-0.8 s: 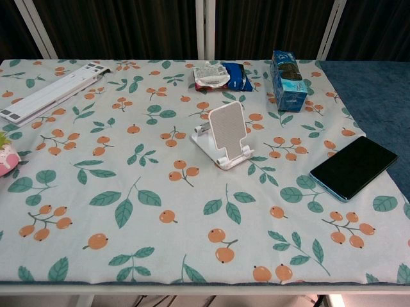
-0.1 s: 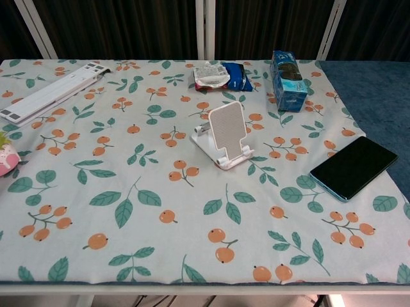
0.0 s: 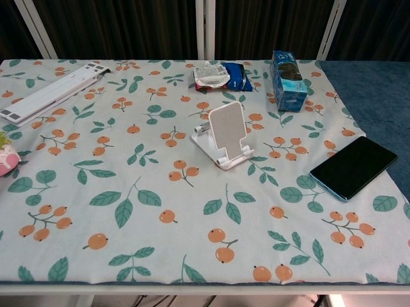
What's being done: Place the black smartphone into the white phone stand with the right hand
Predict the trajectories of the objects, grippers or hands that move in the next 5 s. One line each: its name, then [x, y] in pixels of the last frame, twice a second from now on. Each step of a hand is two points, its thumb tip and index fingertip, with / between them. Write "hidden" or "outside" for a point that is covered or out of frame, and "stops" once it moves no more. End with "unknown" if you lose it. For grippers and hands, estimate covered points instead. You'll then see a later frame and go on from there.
black smartphone: [354, 169] [354, 169] [354, 169] [353, 168] [352, 167] [352, 169] [354, 167] [353, 128] [338, 81] [306, 66] [270, 74]
five-fingered robot hand: outside [409, 145]/[384, 95] [386, 176]/[326, 125] [381, 174]/[330, 134] [377, 173]/[334, 143] [376, 176]/[336, 148] [379, 173]/[340, 145] [378, 135]/[340, 103] [364, 74]/[321, 52] [330, 40]/[279, 37] [289, 47]/[238, 52]

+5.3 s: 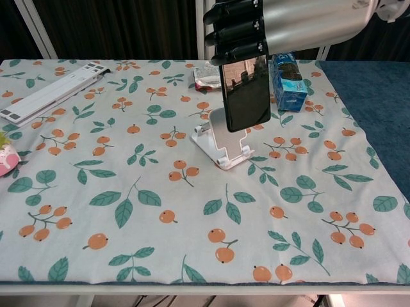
black smartphone: [244, 81] [233, 93] [224, 95] [229, 100] [233, 108] [230, 109] [228, 110] [229, 113] [231, 111] stops
five-fingered robot hand: [265, 53]/[212, 63] [252, 66]/[203, 79] [243, 68]/[194, 83] [249, 75]/[201, 90] [253, 85]/[206, 101] [253, 88]/[203, 105] [253, 90]/[201, 106] [255, 93]/[202, 110] [259, 92]/[201, 109] [267, 79]/[192, 86] [282, 42]/[214, 12]

